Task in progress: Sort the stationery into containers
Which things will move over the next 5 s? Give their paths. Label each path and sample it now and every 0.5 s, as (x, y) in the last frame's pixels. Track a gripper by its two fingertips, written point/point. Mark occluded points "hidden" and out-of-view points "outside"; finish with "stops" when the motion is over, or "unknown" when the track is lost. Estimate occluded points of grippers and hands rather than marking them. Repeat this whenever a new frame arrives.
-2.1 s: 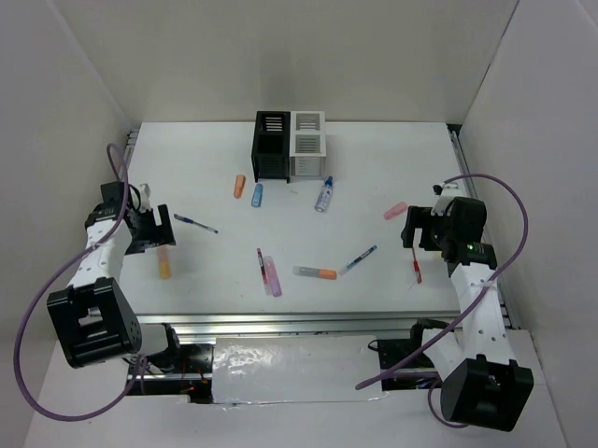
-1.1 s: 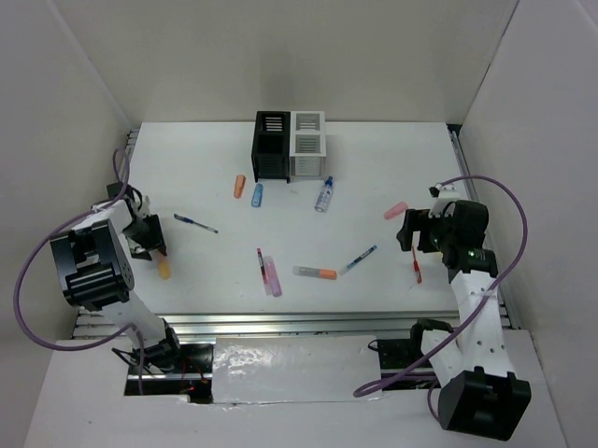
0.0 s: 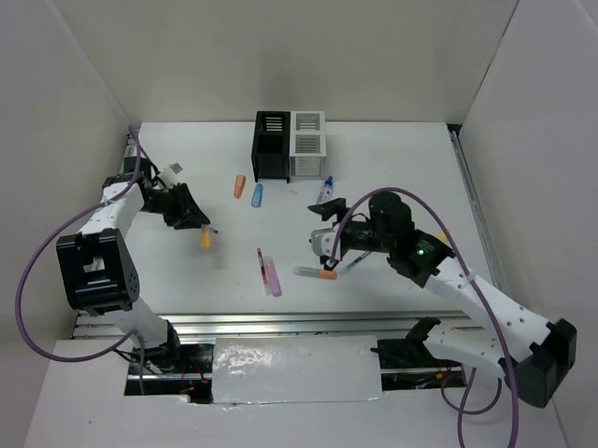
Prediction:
yellow-capped peach highlighter: (206, 233) (225, 243) (236, 248) (238, 248) (240, 248) (242, 248) (254, 132) (273, 97) (273, 102) (275, 104) (278, 129)
robot's left gripper: (203, 225)/(209, 221) (226, 236)/(233, 233) (235, 239)/(242, 236) (239, 240)/(246, 237) (240, 240)/(247, 237) (226, 239)/(249, 228) (180, 208)/(199, 194) (200, 201)/(220, 196) (204, 201)/(223, 197) (208, 203)/(228, 201) (211, 204)/(231, 206)
robot's right gripper: (308, 239)/(307, 209) (249, 254)/(236, 234) (248, 264)/(232, 250) (243, 266)/(227, 256) (239, 261)/(233, 257) (239, 261)/(235, 258) (238, 151)/(239, 145) (270, 85)/(274, 83) (271, 94)/(275, 92) (272, 90)/(276, 88) (268, 98)/(278, 93)

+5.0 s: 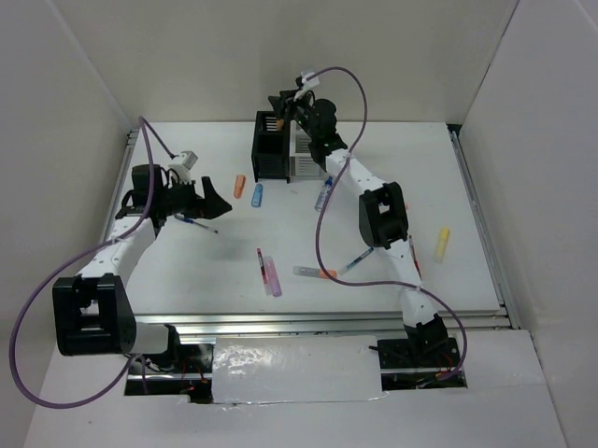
orange-capped grey highlighter: (315, 273) (315, 273) (315, 273) (315, 273) (315, 273) (312, 273) (293, 233) (261, 140) (265, 108) (268, 103) (272, 120)
robot's left gripper: (211, 204)/(231, 206) (262, 218)/(268, 237) (306, 250)/(304, 272) (316, 263)/(313, 281) (330, 264)/(327, 281) (324, 272)/(323, 279) (302, 251)/(303, 258) (260, 123)/(267, 127) (263, 102)/(269, 104) (263, 83)/(269, 85) (261, 98)/(276, 104)
robot's right gripper: (268, 98)/(278, 93) (320, 73)/(331, 70) (395, 166)/(411, 169) (411, 185)/(427, 189) (427, 190)/(442, 197) (427, 191)/(442, 198) (427, 184)/(442, 191) (430, 178)/(442, 187) (425, 178)/(437, 187) (415, 179)/(428, 187) (413, 179)/(426, 187)

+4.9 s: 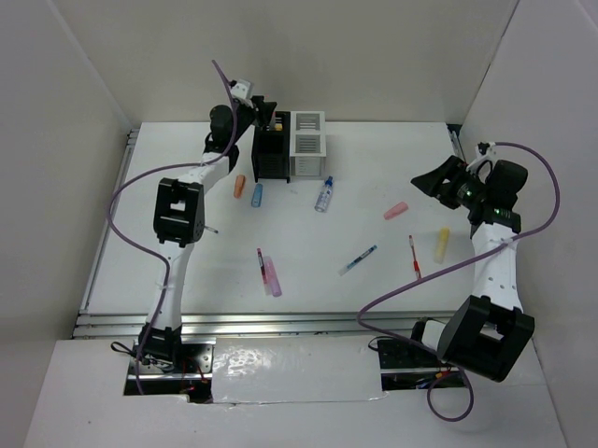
purple highlighter: (272, 276) (272, 276) (272, 276) hidden hidden hidden hidden hidden hidden hidden (276, 110)
robot's left gripper: (263, 97)/(275, 103) (250, 94)/(266, 105) (277, 234)/(271, 254) (281, 273)/(266, 287) (288, 273)/(274, 284) (286, 280)/(272, 290) (287, 285)/(273, 293) (294, 280)/(281, 288) (298, 273)/(290, 278) (313, 258)/(306, 264) (292, 122)/(296, 130)
robot's right gripper: (413, 179)/(426, 187) (409, 181)/(423, 186) (407, 194)/(423, 195) (410, 200)/(428, 201) (412, 203)/(430, 204) (411, 204)/(428, 206) (410, 206)/(427, 208) (409, 208)/(427, 210) (409, 208)/(426, 210) (409, 208)/(425, 211) (411, 200)/(426, 205)

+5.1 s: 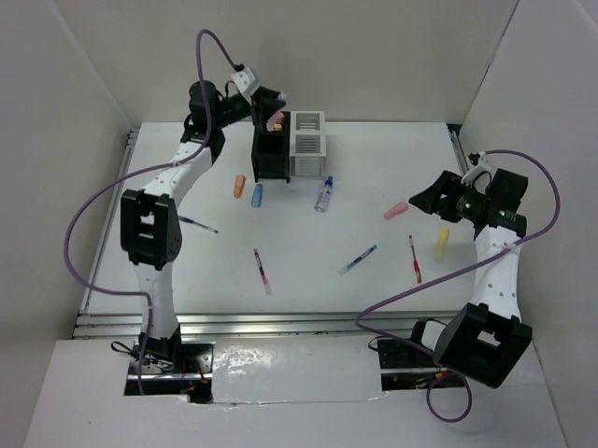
purple highlighter: (276, 110) (275, 83) (265, 97) (270, 117) (271, 124) stops
small orange eraser: (239, 186) (239, 186) (239, 186) (239, 186) (239, 186) (239, 186) (239, 186) (239, 186) (238, 188) (241, 188) (268, 192)
robot's left gripper: (282, 96)/(287, 103) (273, 64)/(279, 68) (263, 81)/(269, 84) (263, 95)/(272, 100) (236, 92)/(242, 94) (220, 150)/(233, 152) (226, 173)/(240, 173) (235, 180)/(247, 180) (233, 184)/(241, 184) (241, 173)/(249, 175) (270, 185)/(275, 193)
robot's right gripper: (411, 199)/(426, 205) (414, 192)/(428, 200) (404, 191)/(419, 198) (400, 188)/(415, 193) (390, 184)/(406, 188) (386, 185)/(403, 189) (386, 185)/(403, 187) (384, 187)/(401, 189) (375, 180)/(392, 178) (349, 175)/(361, 177) (309, 189)/(319, 191)

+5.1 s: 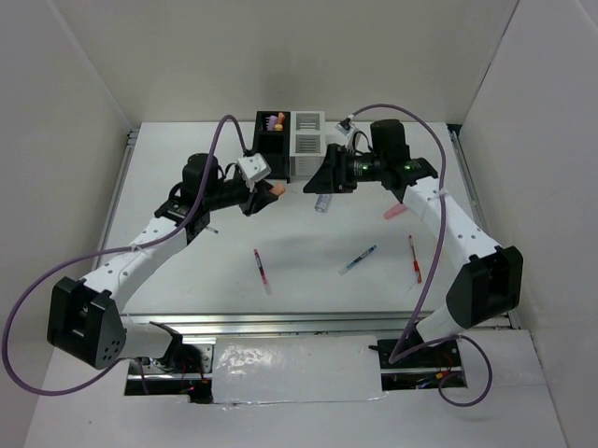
small orange eraser: (273, 192) (280, 197) (289, 188) (299, 174) (313, 138) (315, 118) (309, 119) (306, 124) hidden hidden hidden
robot's left gripper: (273, 188)/(278, 196) (281, 192)/(286, 201) (285, 193)/(290, 203) (260, 174)/(281, 197) (232, 174)/(259, 186) (229, 180)/(256, 191) (222, 191)/(250, 195) (235, 192)/(261, 197) (242, 194)/(266, 199) (246, 193)/(267, 196) (251, 200)/(263, 200)
robot's right gripper: (304, 189)/(314, 190) (287, 192)/(298, 192) (287, 195)/(292, 195) (305, 173)/(307, 173) (326, 102)/(330, 101) (314, 118)/(317, 117) (312, 115)/(317, 114) (308, 118)/(321, 114) (332, 86)/(346, 83) (340, 94)/(354, 92) (342, 95)/(355, 93)

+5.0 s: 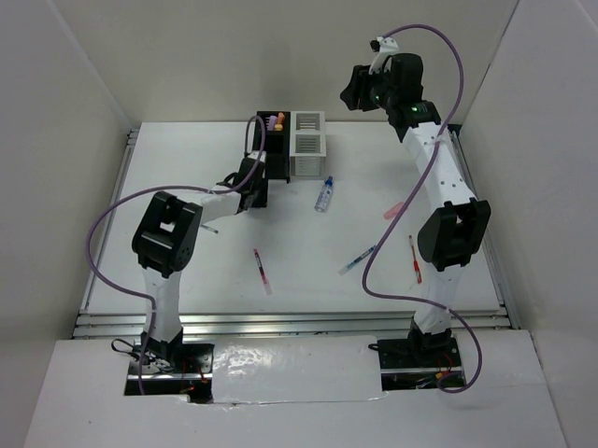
small blue eraser: hidden (258, 198) (265, 200) (272, 208) (278, 207) (280, 207) (285, 200) (303, 160) (322, 105) (317, 123) (315, 128)
robot's left gripper: (251, 200)/(263, 200) (250, 206)/(259, 207) (257, 204)/(263, 205) (262, 215)/(269, 221) (269, 213)/(276, 220) (274, 211)/(281, 219) (268, 203)/(285, 220) (243, 200)/(271, 216) (232, 203)/(262, 215) stops
robot's right gripper: (342, 95)/(355, 93) (337, 115)/(349, 110) (328, 188)/(334, 170) (312, 170)/(318, 163) (288, 191)/(293, 195) (281, 198)/(285, 201) (282, 198)/(283, 199) (315, 140)/(316, 140) (318, 101)/(321, 100) (313, 111)/(316, 110) (317, 115)/(333, 111)

